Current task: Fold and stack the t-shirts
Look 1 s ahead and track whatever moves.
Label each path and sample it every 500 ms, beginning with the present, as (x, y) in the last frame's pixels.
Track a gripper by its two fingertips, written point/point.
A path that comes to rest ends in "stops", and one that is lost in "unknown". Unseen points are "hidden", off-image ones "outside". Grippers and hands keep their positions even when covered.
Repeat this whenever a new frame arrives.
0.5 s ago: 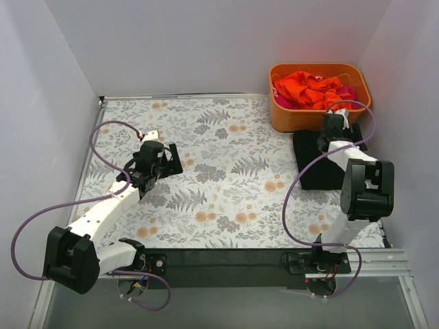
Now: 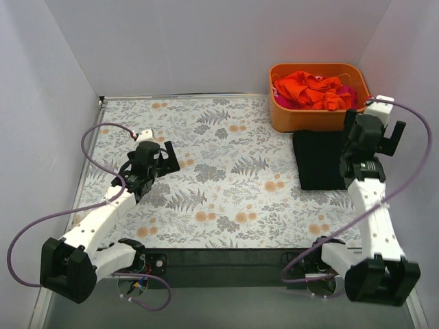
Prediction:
robot's left gripper: (150, 167)/(176, 160) (120, 157)/(144, 144) (117, 178)/(137, 167)
robot's right gripper: (362, 128)/(393, 137) (341, 145)/(376, 151) (329, 164)/(362, 169)

